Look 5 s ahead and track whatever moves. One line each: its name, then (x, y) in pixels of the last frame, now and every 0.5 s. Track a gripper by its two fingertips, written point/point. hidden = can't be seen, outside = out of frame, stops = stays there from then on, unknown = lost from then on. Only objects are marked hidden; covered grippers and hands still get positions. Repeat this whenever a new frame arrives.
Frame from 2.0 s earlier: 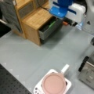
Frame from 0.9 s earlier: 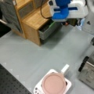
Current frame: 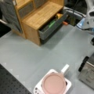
glass oven door: (92, 47) (92, 47) (92, 47) (90, 45) (87, 44) (84, 45) (83, 46) stops
gripper: outside outside outside (91, 36)/outside (79, 35)/(91, 34) (73, 37)/(84, 35) (71, 33)/(82, 31) (73, 30)/(85, 28) (78, 34)/(91, 31) (82, 37)/outside (84, 40)/outside

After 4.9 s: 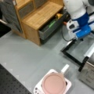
metal oven tray: hidden hidden hidden hidden hidden hidden hidden hidden (92, 55) (92, 54) (92, 53)
gripper: (84, 39)/outside (87, 43)/outside (92, 46)/outside outside outside outside outside outside outside outside outside

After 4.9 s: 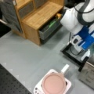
metal oven tray: (92, 53) (91, 53) (90, 52) (90, 51) stops
gripper: outside (92, 44)/(92, 42) (88, 46)/(92, 42) (84, 48)/(92, 40) (82, 47)/(92, 39) (79, 44)/(88, 36) (81, 41)/(91, 32) (86, 40)/outside (88, 43)/outside (85, 43)/outside (85, 44)/outside

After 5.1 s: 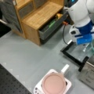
teal bowl: (92, 46) (92, 46) (92, 46) (92, 45) (92, 44) (92, 40) (91, 37) (81, 39) (63, 44) (44, 49) (31, 55)
toy carrot: hidden hidden hidden hidden hidden (92, 39) (88, 37) (76, 38) (61, 45) (46, 52) (35, 58)
gripper: (86, 44)/outside (86, 42)/outside (87, 41)/outside (91, 41)/outside (92, 40)/(92, 40) (88, 36)/(89, 36) (83, 33)/(84, 33) (70, 35)/(71, 35) (52, 40)/(53, 40) (34, 43)/(35, 44) (21, 48)/(21, 49)

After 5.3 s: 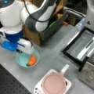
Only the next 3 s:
teal bowl: (28, 58) (29, 64) (28, 64) stops
toy carrot: (32, 61) (33, 67) (31, 67) (30, 67) (31, 68) (30, 67) (30, 67)
gripper: (20, 52)/(20, 52) (21, 58)/(21, 59) (21, 60)/(21, 60) (20, 60)/(24, 62) (16, 58)/(26, 63) (16, 52)/(26, 58) (25, 50)/(34, 57)

